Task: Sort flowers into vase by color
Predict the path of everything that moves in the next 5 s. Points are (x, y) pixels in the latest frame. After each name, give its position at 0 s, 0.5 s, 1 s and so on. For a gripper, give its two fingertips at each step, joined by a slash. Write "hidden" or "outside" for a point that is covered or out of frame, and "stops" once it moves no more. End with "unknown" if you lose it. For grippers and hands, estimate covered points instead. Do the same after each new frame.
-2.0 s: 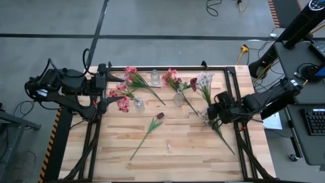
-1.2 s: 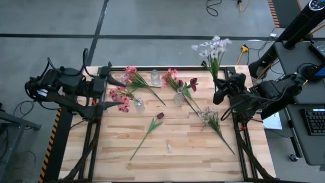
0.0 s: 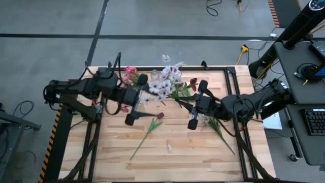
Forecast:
white flower bouquet: (167, 85) (167, 85) (167, 85) (167, 81) (167, 72) (166, 70) (166, 66) (165, 57) (134, 29) (125, 18) (133, 21)
robot's left gripper: (164, 98)/(159, 114) (177, 87)/(173, 102) (178, 84)/(174, 99) (177, 85)/(174, 96) (177, 77)/(175, 86) (176, 81)/(175, 85) (176, 81)/(176, 82) (173, 67)/(173, 67) (144, 35)/(144, 36) (134, 32)/(134, 32) (138, 34)/(138, 34)
robot's right gripper: (175, 99)/(175, 99) (175, 99)/(175, 99) (175, 99)/(175, 98) (175, 96)/(175, 96) (175, 91)/(175, 91) (174, 88)/(174, 88) (173, 90)/(175, 86) (181, 83)/(185, 76) stops

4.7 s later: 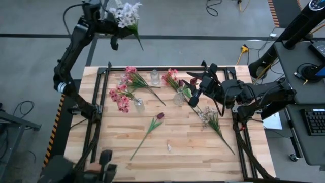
white flower bouquet: (127, 18) (136, 23) (145, 29) (153, 35) (149, 41) (151, 44) (153, 44) (155, 44) stops
robot's left gripper: (137, 32)/(137, 32) (143, 40)/(143, 40) (155, 43)/(155, 43) (157, 47)/(157, 47) (150, 54)/(150, 54) (154, 54)/(154, 54) (155, 53)/(155, 53) (156, 54)/(156, 54) stops

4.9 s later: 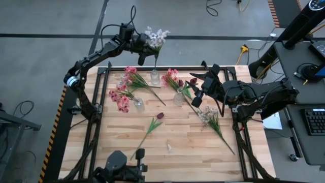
white flower bouquet: (156, 43) (157, 43) (157, 43) (157, 43) (157, 43) (157, 45) (157, 52) (156, 56) (158, 60) stops
robot's left gripper: (158, 52)/(158, 52) (158, 53)/(158, 53) (158, 53)/(158, 54) (158, 53)/(158, 54) (158, 53)/(158, 54) (158, 53)/(158, 55) (157, 51)/(156, 56) (152, 52)/(152, 58) (146, 49)/(148, 56) (138, 41)/(140, 50) (139, 61)/(140, 72)
robot's right gripper: (185, 81)/(189, 74) (185, 81)/(189, 74) (185, 81)/(189, 74) (185, 81)/(189, 74) (185, 81)/(189, 74) (185, 81)/(189, 74) (185, 81)/(189, 74) (185, 81)/(189, 75) (185, 81)/(189, 74) (192, 85)/(195, 80) (200, 100)/(204, 95)

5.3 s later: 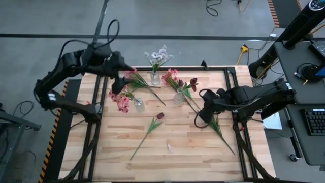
robot's left gripper: (134, 71)/(135, 81) (133, 91)/(135, 102) (125, 108)/(128, 119) (127, 102)/(130, 113) (122, 118)/(121, 131) (111, 147)/(113, 159) (132, 150)/(133, 155) (139, 137)/(141, 141) (141, 134)/(144, 140) (144, 137)/(145, 141) (144, 139)/(144, 140)

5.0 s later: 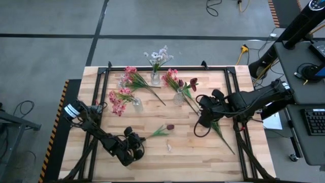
dark purple tulip: (154, 134) (156, 132) (162, 136) (171, 135) (176, 132) (177, 132) (178, 132) (182, 125) (184, 107) (183, 83) (179, 81)
robot's left gripper: (144, 139)/(144, 140) (145, 139)/(145, 139) (149, 137)/(149, 137) (160, 137)/(160, 137) (165, 132)/(165, 132) (167, 132)/(167, 132) (167, 132)/(167, 132) (168, 131)/(168, 138) (168, 132)/(168, 140) (166, 130)/(166, 138) (165, 131)/(165, 138)
robot's right gripper: (200, 110)/(202, 105) (203, 121)/(205, 115) (195, 128)/(196, 122) (183, 137)/(183, 129) (177, 137)/(177, 126) (169, 135)/(170, 127) (169, 131)/(169, 131) (173, 127)/(173, 126) (179, 105)/(179, 104) (180, 80)/(180, 79) (176, 79)/(176, 79)

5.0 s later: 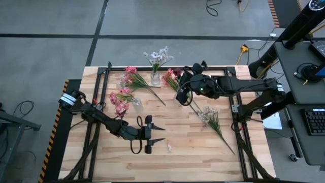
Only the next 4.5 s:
robot's left gripper: (165, 131)/(165, 138) (165, 130)/(165, 138) (165, 130)/(165, 138) (165, 130)/(165, 138) (165, 130)/(165, 138) (165, 130)/(165, 138) (169, 133)/(169, 140) (168, 140)/(167, 149) (157, 135)/(155, 143) (136, 126)/(136, 135)
robot's right gripper: (176, 79)/(176, 79) (177, 81)/(177, 80) (176, 82)/(176, 81) (176, 82)/(177, 81) (176, 82)/(179, 78) (176, 79)/(179, 74) (178, 85)/(181, 80) (184, 105)/(186, 100) (195, 117)/(196, 111) (198, 116)/(199, 111)

